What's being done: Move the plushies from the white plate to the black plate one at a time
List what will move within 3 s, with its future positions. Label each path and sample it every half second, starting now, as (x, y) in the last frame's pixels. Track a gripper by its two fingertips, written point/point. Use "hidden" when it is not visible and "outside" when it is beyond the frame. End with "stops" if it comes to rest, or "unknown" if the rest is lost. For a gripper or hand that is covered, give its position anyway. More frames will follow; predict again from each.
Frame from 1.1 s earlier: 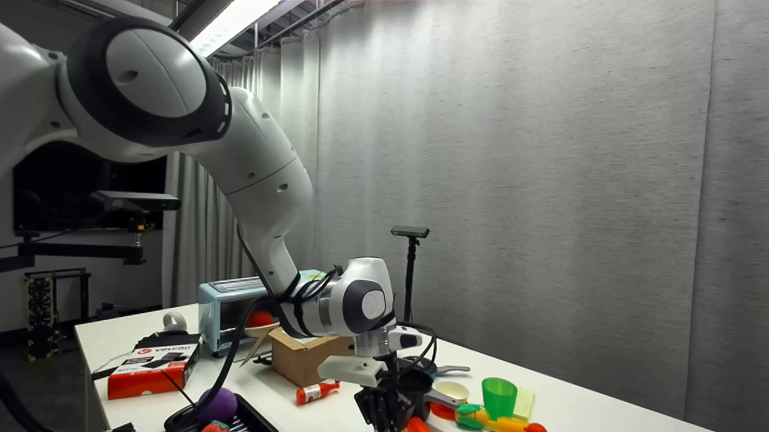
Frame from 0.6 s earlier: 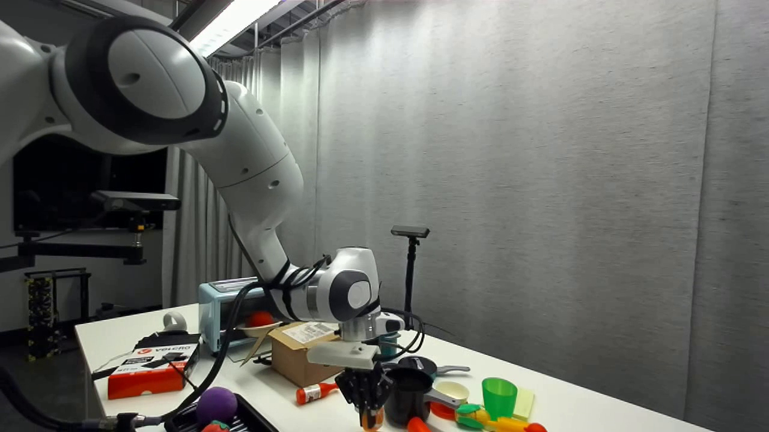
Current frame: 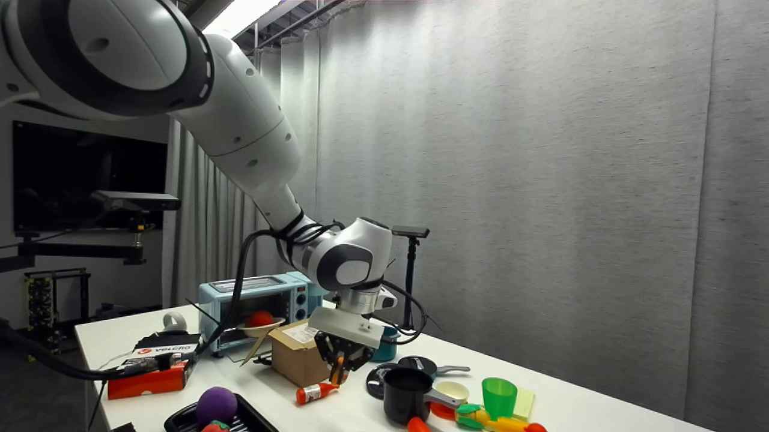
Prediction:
orange plushie: (340, 371) (297, 389) (255, 408) (253, 415) (251, 422) stops
gripper: (340, 382)/(334, 380) (291, 402)/(285, 398) (256, 418)/(251, 414) (264, 424)/(258, 421) outside/(249, 431) (270, 429)/(242, 422) (324, 388)/(280, 377)

